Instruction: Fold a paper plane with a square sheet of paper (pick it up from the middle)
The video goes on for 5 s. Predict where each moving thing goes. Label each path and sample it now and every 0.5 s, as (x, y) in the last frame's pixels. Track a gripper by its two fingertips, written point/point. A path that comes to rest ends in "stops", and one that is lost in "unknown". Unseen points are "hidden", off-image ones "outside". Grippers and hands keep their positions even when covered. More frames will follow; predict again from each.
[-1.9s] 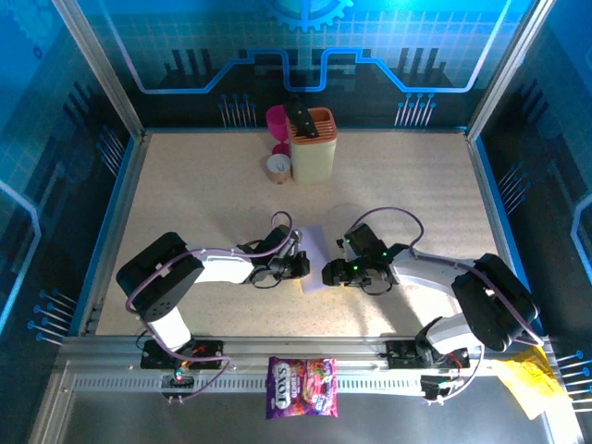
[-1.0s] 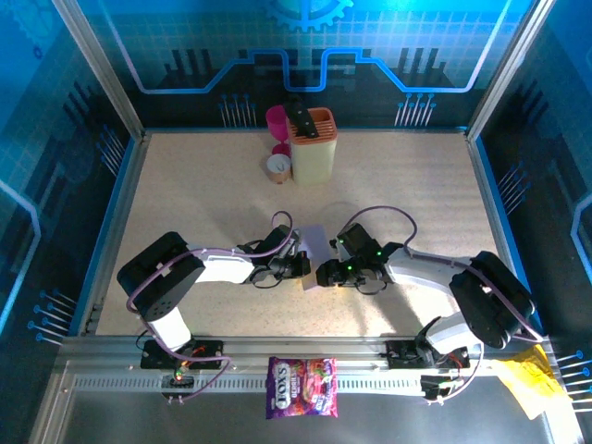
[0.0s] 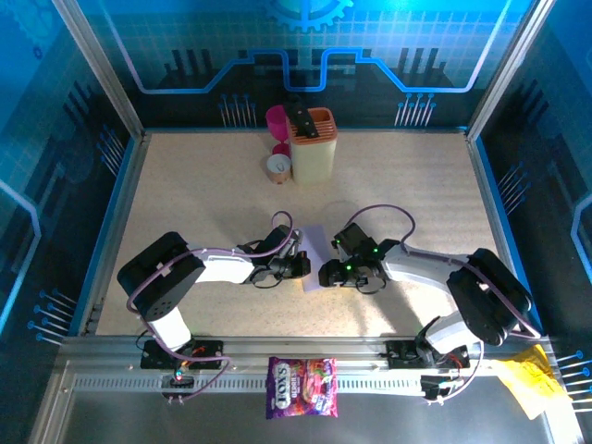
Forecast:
robot's left gripper: (308, 269)/(308, 269) (308, 269)/(309, 268) (309, 268)/(309, 268) (309, 268)/(309, 268) (309, 268)/(309, 268) (309, 268)/(310, 268) (309, 268)/(310, 268) (309, 268)/(310, 268) (309, 268)/(310, 268) (304, 270)/(304, 270) (293, 268)/(307, 269)
robot's right gripper: (323, 281)/(339, 282) (321, 282)/(337, 281) (321, 280)/(334, 280) (321, 278)/(335, 278) (319, 275)/(334, 275) (316, 270)/(331, 271) (316, 270)/(330, 272) (312, 263)/(323, 267) (313, 258)/(323, 262) (321, 261)/(323, 262) (320, 261)/(320, 261)

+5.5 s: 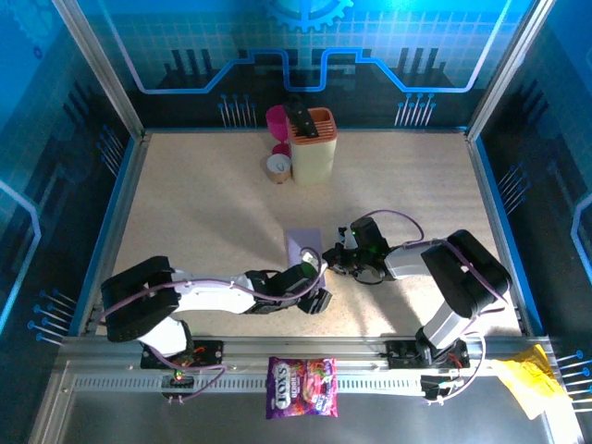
robot's left gripper: (305, 282)/(325, 295) (306, 277)/(326, 292) (313, 279)/(321, 286) (317, 282)/(318, 283) (316, 281)/(317, 282) (318, 283)/(318, 283) (313, 273)/(314, 274) (307, 275)/(307, 276) (303, 271)/(303, 272) (303, 267)/(303, 268) (302, 266)/(302, 266)
robot's right gripper: (320, 264)/(320, 264) (319, 263)/(319, 263) (319, 264)/(319, 264) (317, 263)/(320, 265) (325, 234)/(328, 235) (312, 249)/(312, 249) stops

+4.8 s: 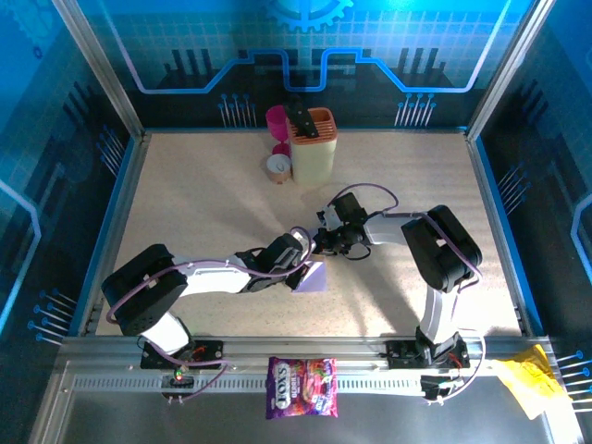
robot's left gripper: (302, 266)/(303, 267) (300, 268)/(300, 268) (297, 269)/(297, 269) (297, 268)/(298, 268) (297, 268)/(297, 269) (297, 268)/(298, 268) (298, 267)/(298, 268) (298, 267)/(298, 268) (297, 267)/(298, 268) (288, 258)/(299, 264) (300, 274)/(300, 274)
robot's right gripper: (311, 253)/(311, 253) (311, 253)/(311, 253) (311, 253)/(311, 253) (310, 253)/(311, 253) (310, 253)/(310, 253) (314, 248)/(314, 248) (314, 251)/(314, 251) (308, 267)/(308, 267) stops

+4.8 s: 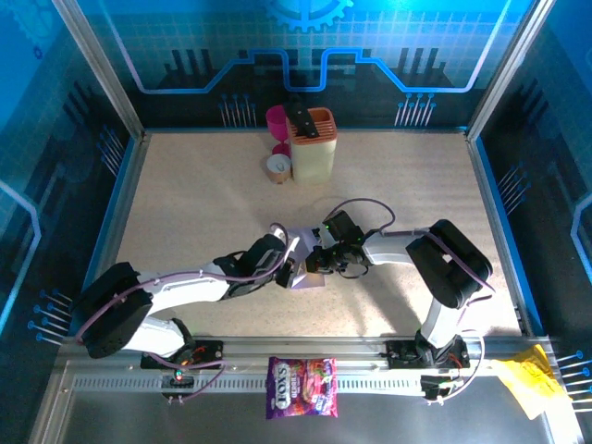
robot's left gripper: (293, 262)/(297, 264) (302, 280)/(302, 280) (300, 282)/(300, 282) (299, 282)/(300, 283) (300, 282)/(300, 282) (300, 282)/(301, 283) (302, 281)/(303, 282) (304, 280)/(305, 280) (305, 280)/(305, 280) (305, 280)/(305, 281) (301, 286)/(302, 286)
robot's right gripper: (307, 270)/(308, 270) (307, 270)/(308, 270) (308, 270)/(308, 270) (308, 270)/(308, 270) (308, 263)/(308, 263) (304, 276)/(304, 276) (312, 266)/(312, 266) (327, 251)/(327, 251) (317, 254)/(317, 254) (309, 267)/(309, 267) (308, 270)/(308, 270)

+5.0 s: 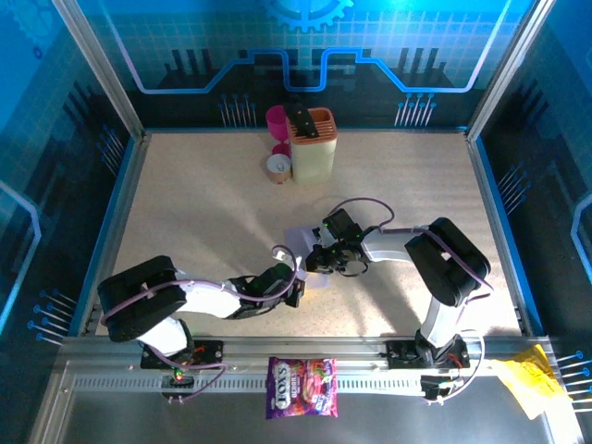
robot's left gripper: (301, 286)/(302, 286) (289, 300)/(290, 300) (289, 284)/(289, 285) (301, 279)/(302, 279) (287, 289)/(287, 289) (301, 254)/(302, 254) stops
robot's right gripper: (308, 270)/(308, 270) (309, 268)/(309, 268) (309, 266)/(309, 266) (308, 266)/(308, 266) (308, 266)/(308, 266) (308, 266)/(308, 266) (307, 265)/(307, 265) (324, 262)/(333, 263) (330, 271)/(339, 273) (321, 273)/(331, 273) (308, 272)/(317, 272)

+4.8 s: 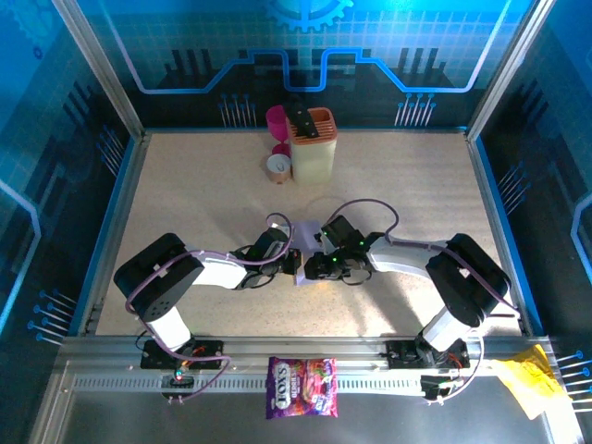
lavender folded paper: (307, 253) (307, 253) (307, 252) (306, 251) (307, 251) (307, 251) (314, 248) (345, 218) (341, 234) (332, 254) (325, 256)
robot's left gripper: (298, 257)/(299, 257) (299, 257)/(299, 257) (299, 257)/(299, 257) (299, 257)/(300, 257) (299, 256)/(300, 256) (299, 256)/(300, 256) (292, 257)/(293, 257) (259, 246)/(260, 246) (246, 247)/(247, 247) (254, 251)/(256, 250) (278, 251)/(282, 250)
robot's right gripper: (308, 276)/(316, 276) (321, 268)/(331, 269) (312, 271)/(322, 271) (306, 268)/(318, 270) (314, 255)/(324, 258) (313, 254)/(319, 256) (322, 252)/(322, 252) (360, 223)/(361, 223) (314, 265)/(328, 256) (340, 257)/(345, 257) (339, 267)/(339, 267)

